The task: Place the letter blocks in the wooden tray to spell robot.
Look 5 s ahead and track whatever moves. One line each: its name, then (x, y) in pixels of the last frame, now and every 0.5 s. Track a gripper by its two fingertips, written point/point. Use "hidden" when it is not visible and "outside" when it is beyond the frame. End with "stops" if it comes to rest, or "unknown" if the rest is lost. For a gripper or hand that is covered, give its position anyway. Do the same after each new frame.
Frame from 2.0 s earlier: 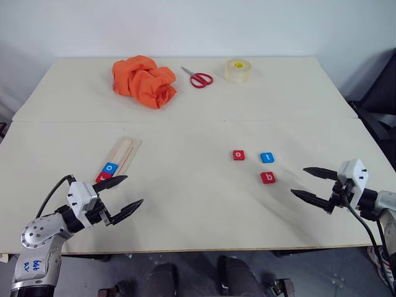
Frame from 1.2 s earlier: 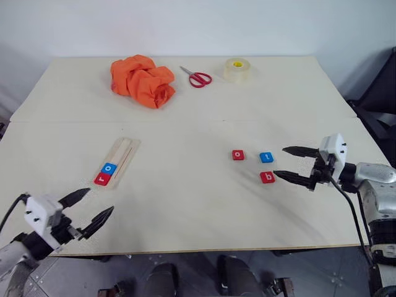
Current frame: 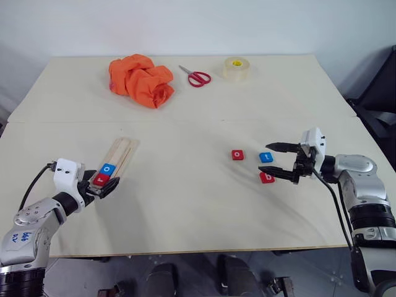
wooden tray: (116, 162) (115, 162) (157, 177) (199, 191) (201, 194) stops
red letter r block: (101, 179) (101, 178) (137, 185) (173, 191) (176, 193) stops
blue letter o block: (108, 170) (108, 168) (147, 179) (187, 190) (189, 192) stops
left gripper: (97, 171)/(119, 177) (97, 171)/(119, 176) (140, 176)/(151, 191) (182, 180)/(183, 205) (185, 178)/(185, 205) (174, 173)/(175, 202) (166, 175)/(167, 206) (168, 178)/(168, 209) (168, 180)/(168, 212) (166, 182)/(167, 214) (161, 180)/(163, 212)
right gripper: (265, 146)/(257, 168) (265, 147)/(258, 169) (273, 154)/(265, 176) (280, 160)/(272, 184) (288, 162)/(277, 185) (295, 161)/(279, 178) (302, 165)/(278, 176) (298, 171)/(273, 180) (285, 174)/(262, 182) (279, 178)/(258, 182) (276, 182)/(264, 183)

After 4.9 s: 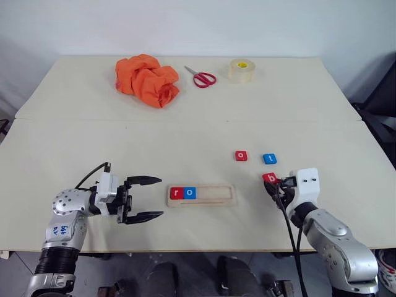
red letter b block: (270, 179) (269, 191) (268, 193) (267, 196) (260, 186) (247, 175) (214, 188) (207, 190) (203, 192) stops
right gripper: (277, 179)/(264, 181) (276, 192)/(262, 193) (277, 185)/(266, 197) (277, 178)/(270, 201) (266, 175)/(261, 193) (251, 169)/(247, 183) (217, 181)/(216, 195) (211, 182)/(209, 196) (206, 184)/(205, 198) (204, 177)/(203, 201) (239, 168)/(232, 193)

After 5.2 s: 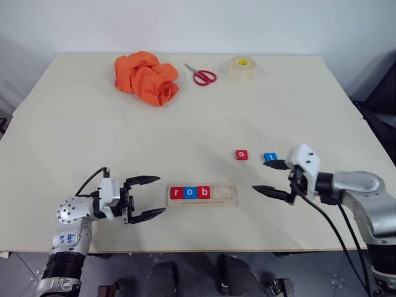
red letter o block: (241, 155) (240, 154) (240, 154) (240, 154) (239, 154) (243, 157) (262, 172) (259, 184) (260, 184) (258, 184) (243, 180)
left gripper: (161, 178)/(166, 208) (155, 176)/(160, 206) (155, 177)/(158, 207) (157, 176)/(160, 207) stops
right gripper: (262, 163)/(252, 186) (291, 166)/(275, 186) (285, 162)/(268, 180) (251, 146)/(230, 154) (247, 151)/(228, 155) (249, 156)/(238, 159) (269, 171)/(256, 174) (267, 176)/(246, 184) (260, 174)/(249, 194) (252, 177)/(250, 192) (237, 173)/(235, 186)

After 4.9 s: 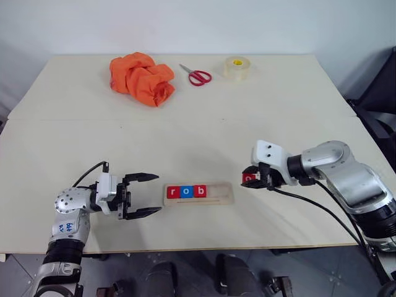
red letter o block: (249, 179) (219, 184) (216, 187) (214, 191) (214, 191) (210, 191) stops
left gripper: (160, 177)/(162, 208) (163, 176)/(165, 207) (162, 176)/(165, 207) (162, 175)/(165, 206) (163, 175)/(166, 205) (163, 174)/(166, 205) (163, 173)/(166, 203) (164, 169)/(166, 199) (164, 165)/(166, 195) (162, 169)/(164, 199) (162, 172)/(164, 203)
right gripper: (243, 172)/(241, 184) (213, 178)/(211, 191) (211, 176)/(209, 195) (210, 174)/(209, 201) (219, 182)/(218, 191) (217, 186)/(216, 189) (227, 181)/(222, 185) (256, 172)/(243, 178) (286, 163)/(265, 171) (286, 153)/(263, 160) (277, 151)/(257, 156)

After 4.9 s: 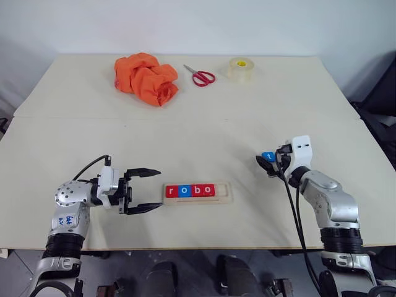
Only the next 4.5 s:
blue letter t block: (269, 157) (269, 156) (264, 175) (261, 183) (261, 183) (260, 183) (240, 180) (226, 188) (222, 190) (222, 190)
left gripper: (161, 172)/(163, 204) (166, 171)/(167, 202) (166, 171)/(167, 201) (166, 169)/(167, 200) (167, 171)/(169, 201) (164, 175)/(167, 206) (162, 176)/(165, 206) (159, 177)/(164, 207) (158, 177)/(163, 206) (150, 167)/(161, 195)
right gripper: (278, 150)/(256, 156) (276, 154)/(262, 157) (270, 174)/(258, 177) (268, 174)/(248, 180) (268, 173)/(253, 190) (262, 176)/(254, 189) (239, 173)/(236, 187) (224, 179)/(222, 195) (219, 178)/(219, 203) (229, 167)/(229, 196)

